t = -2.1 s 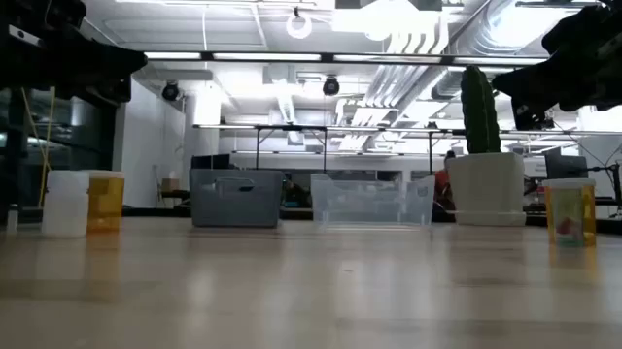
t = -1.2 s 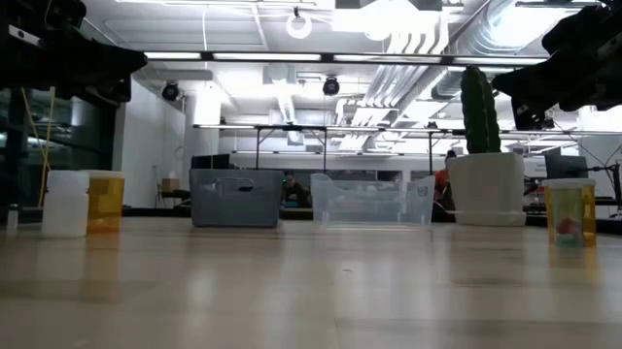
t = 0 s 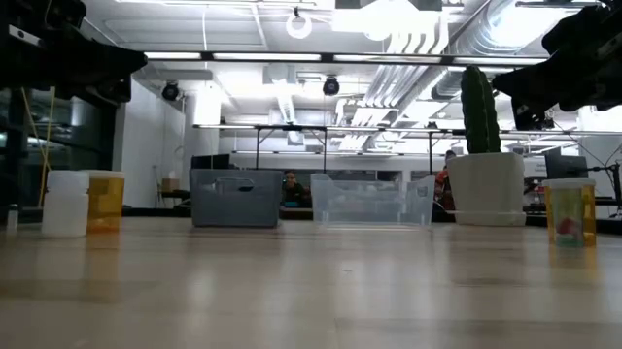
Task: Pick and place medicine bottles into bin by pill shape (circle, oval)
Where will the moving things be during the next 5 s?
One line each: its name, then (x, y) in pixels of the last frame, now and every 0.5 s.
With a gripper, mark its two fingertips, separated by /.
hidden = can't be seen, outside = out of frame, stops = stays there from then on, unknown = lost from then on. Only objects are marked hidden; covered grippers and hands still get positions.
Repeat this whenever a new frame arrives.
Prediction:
robot's left gripper: (143, 59)/(143, 59) (143, 59)/(143, 59) (143, 59)/(143, 59) (143, 59)/(143, 59) (145, 1)/(145, 0) outside (184, 68)/(180, 41) (126, 130)/(143, 121) (117, 155)/(129, 158) (104, 155)/(118, 158) (97, 155)/(112, 158)

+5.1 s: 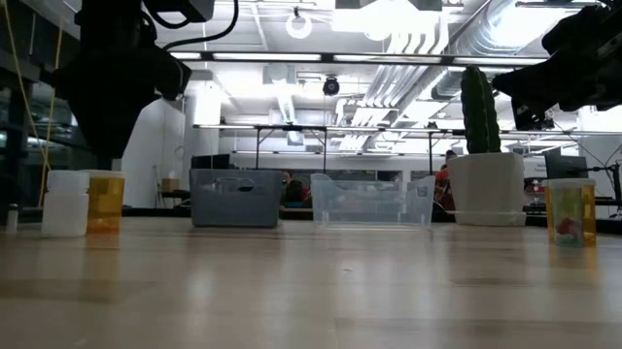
amber pill bottle with orange pills: (101, 202) (101, 202) (101, 202) (100, 202) (99, 202) (99, 202) (100, 202) (102, 196) (151, 113) (220, 2) hidden
robot's left gripper: (97, 155)/(113, 158) (104, 157)/(118, 158) (104, 157)/(127, 159) (98, 156)/(126, 159) (95, 178)/(126, 182) (91, 178)/(119, 182) (87, 177)/(111, 181) (88, 184)/(105, 189) (119, 129)/(132, 122) outside outside

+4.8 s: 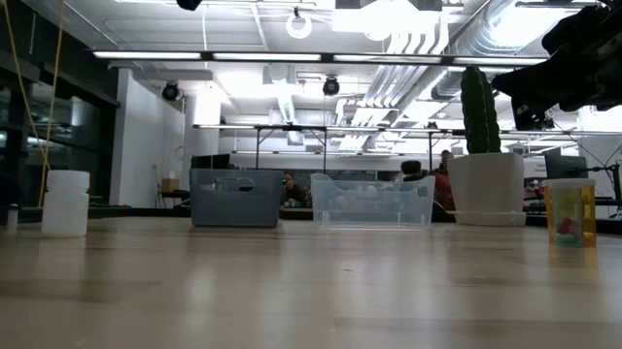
amber pill bottle with orange pills: hidden (256, 16) (247, 77) (235, 152) (228, 199) stops
robot's left gripper: outside (246, 2)/outside (228, 126)/(231, 123) (221, 184)/(220, 185) (228, 185)/(226, 189) (227, 185)/(226, 189) (251, 151)/(258, 146) (272, 25)/outside (224, 12)/outside stops
robot's right gripper: (495, 85)/(494, 85) (495, 85)/(494, 85) (495, 85)/(494, 85) (495, 85)/(494, 85) (495, 85)/(494, 85) (495, 85)/(494, 85) (495, 85)/(494, 85) (495, 85)/(494, 85) (494, 34)/(494, 34) outside outside

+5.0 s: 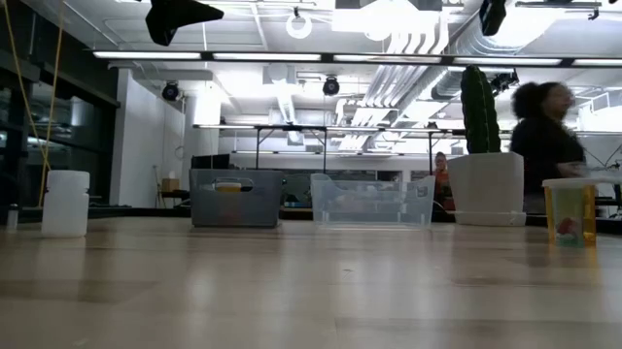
white pill bottle: (66, 204) (66, 204) (66, 204) (66, 204) (66, 204) (66, 204) (66, 204) (84, 177) (175, 83) (281, 21) (310, 68)
robot's left gripper: (223, 13)/outside (223, 13)/outside (223, 13)/outside (202, 34)/outside (116, 139)/(80, 127) (95, 177)/(45, 179) (89, 188)/(49, 192) (83, 189)/(55, 192) (200, 40)/(197, 25) outside (298, 32)/(303, 19)
robot's right gripper: outside outside outside outside/(422, 0) outside/(415, 20) outside/(415, 22) outside/(415, 22) outside/(415, 22) outside/(414, 21) outside/(408, 2) outside

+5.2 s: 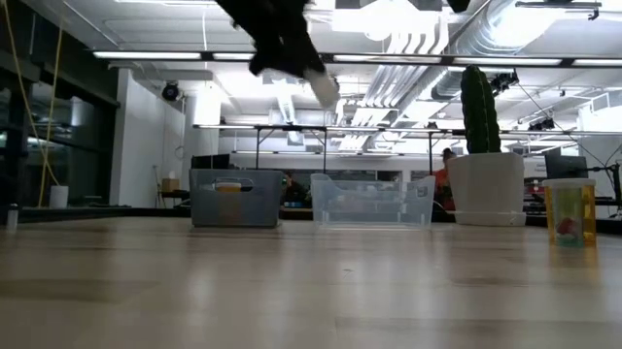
white pill bottle: (322, 86) (335, 175) (332, 193) (331, 199) (329, 206) stops
robot's left gripper: (315, 80)/(321, 74) (333, 165)/(339, 165) (330, 180)/(335, 182) (328, 180)/(335, 182) (331, 107)/(340, 101) outside outside outside outside outside outside
robot's right gripper: outside outside outside outside outside outside outside outside (502, 50)/(515, 67) (556, 121)/(587, 126) (549, 169)/(611, 175)

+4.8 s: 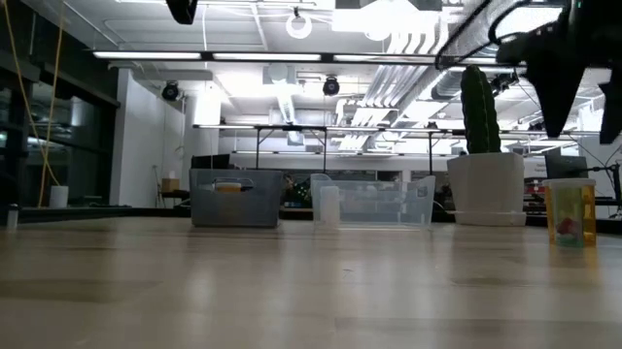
amber pill bottle with white cap: (570, 212) (570, 212) (570, 212) (583, 211) (562, 179) (436, 68) (375, 72) (314, 75) (266, 92) (266, 160) (271, 165)
robot's right gripper: (555, 143)/(607, 148) (536, 177)/(597, 185) (531, 188)/(593, 194) (554, 191)/(599, 193) (556, 166)/(595, 168) outside/(415, 22) outside outside/(328, 12) (262, 80)/(276, 95) (265, 140)/(282, 150) (269, 145)/(286, 156)

